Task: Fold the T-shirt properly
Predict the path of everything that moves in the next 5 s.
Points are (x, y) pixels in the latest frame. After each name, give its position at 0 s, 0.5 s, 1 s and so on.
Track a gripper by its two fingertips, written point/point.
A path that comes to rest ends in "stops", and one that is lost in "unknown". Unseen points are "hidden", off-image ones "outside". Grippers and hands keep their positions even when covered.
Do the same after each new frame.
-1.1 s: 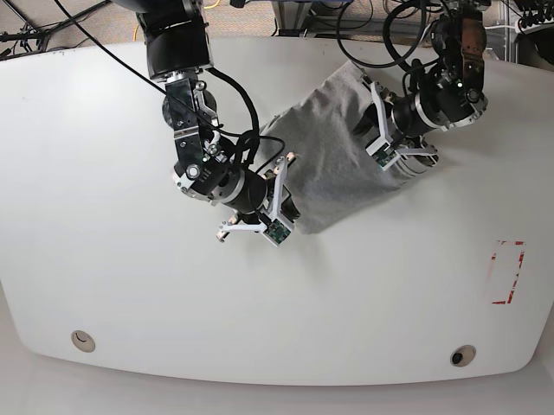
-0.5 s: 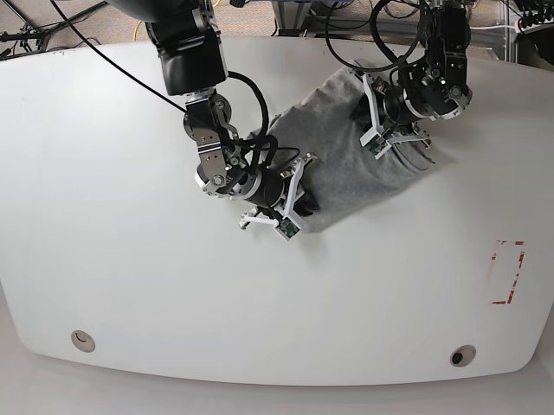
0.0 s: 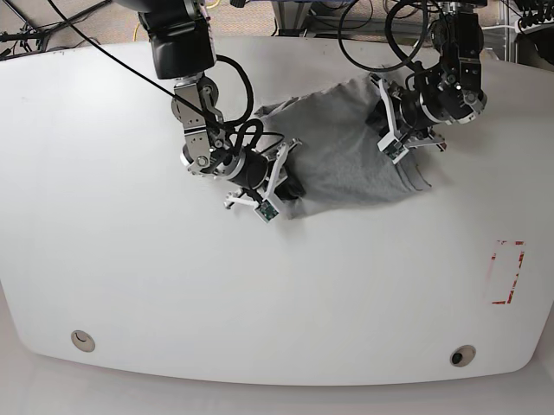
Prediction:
gray T-shirt: (345, 146) (352, 158) (358, 167) (360, 168) (362, 167) (370, 165) (381, 165) (386, 165) stops
robot's left gripper: (382, 138)/(371, 129) (404, 177)/(394, 168) (415, 211)/(405, 203) (411, 210)/(400, 201) (373, 162)/(362, 153) (393, 157)/(382, 148) (419, 181)/(408, 172) (422, 213)/(411, 204) (410, 215)/(394, 207) (389, 213)/(364, 206) (396, 187)/(362, 179)
robot's right gripper: (295, 197)/(292, 199) (275, 171)/(272, 173) (284, 148)/(280, 150) (275, 187)/(271, 190) (285, 190)/(282, 192) (295, 161)/(291, 163) (324, 131)/(320, 133) (341, 124)/(338, 126) (280, 175)/(276, 177) (269, 177)/(264, 179) (269, 176)/(265, 178)

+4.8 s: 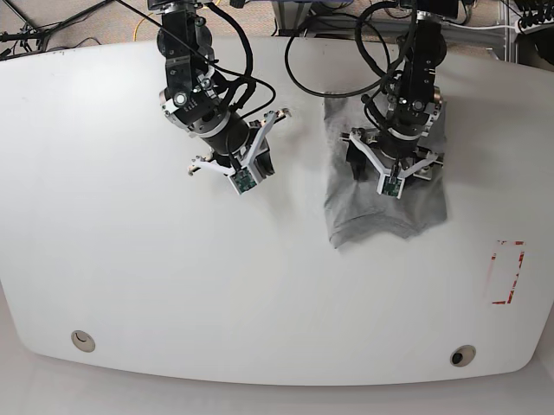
gray T-shirt: (386, 165) (386, 173) (451, 160) (515, 147) (546, 143) stops
robot's left gripper: (396, 194)/(362, 186) (396, 189)/(367, 180) (445, 172)/(419, 158) (531, 159)/(508, 147) outside/(537, 156) outside/(543, 180) (513, 229)/(491, 215) (443, 180)/(421, 167) (407, 107)/(381, 96) (395, 31)/(370, 22) outside
robot's right gripper: (269, 176)/(265, 178) (269, 177)/(265, 179) (268, 178)/(264, 180) (268, 178)/(264, 180) (256, 173)/(251, 175) (252, 171)/(248, 173) (231, 180)/(226, 182) (183, 149)/(179, 150) (184, 88)/(180, 90) (195, 27)/(191, 28) outside

